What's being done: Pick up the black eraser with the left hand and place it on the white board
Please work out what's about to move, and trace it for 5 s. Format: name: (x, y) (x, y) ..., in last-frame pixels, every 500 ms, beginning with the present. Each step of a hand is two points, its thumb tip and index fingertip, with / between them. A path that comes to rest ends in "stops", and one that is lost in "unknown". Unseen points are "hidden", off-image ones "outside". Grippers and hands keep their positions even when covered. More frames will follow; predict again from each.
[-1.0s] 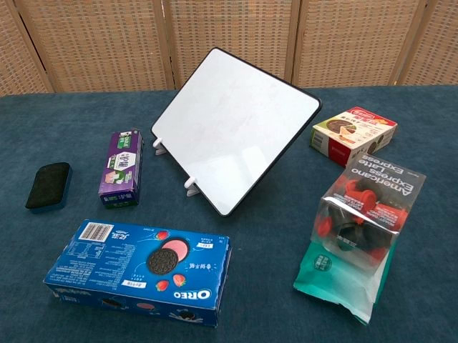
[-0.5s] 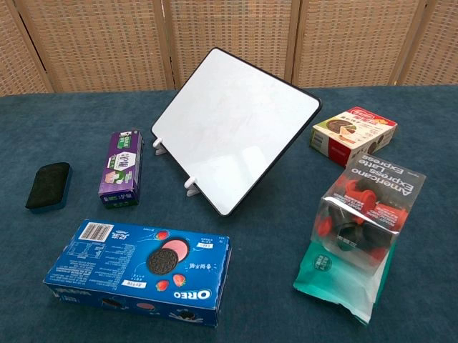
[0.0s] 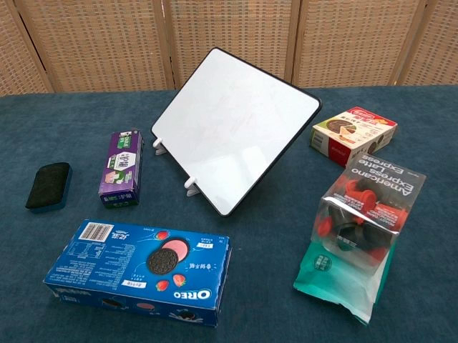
black and blue eraser: (49, 187) (49, 187) (49, 187) (49, 187) (49, 187) (49, 187) (50, 187) (49, 188) (47, 187) (47, 180) (55, 154)
left robot hand: outside outside (0, 161)/(47, 102) (0, 183)/(54, 132) (9, 196)/(63, 155) (20, 202)/(70, 167) (26, 201)/(71, 170) (28, 202)/(69, 174) (29, 200)/(65, 176) (31, 190)/(63, 169) (42, 165)/(68, 142)

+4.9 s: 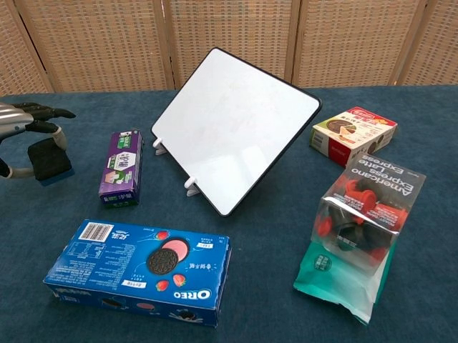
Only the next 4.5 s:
black and blue eraser: (51, 161) (73, 126) (128, 82) (182, 78) (204, 95) (214, 105) (219, 111) (217, 114) stops
left robot hand: (37, 171)/(64, 149) (62, 139)/(82, 111) (118, 97)/(132, 66) (174, 94)/(185, 60) (196, 109)/(208, 79) (207, 118)/(219, 90) (211, 124)/(223, 96) (209, 127)/(221, 98) (202, 135)/(223, 77) (150, 123)/(167, 37)

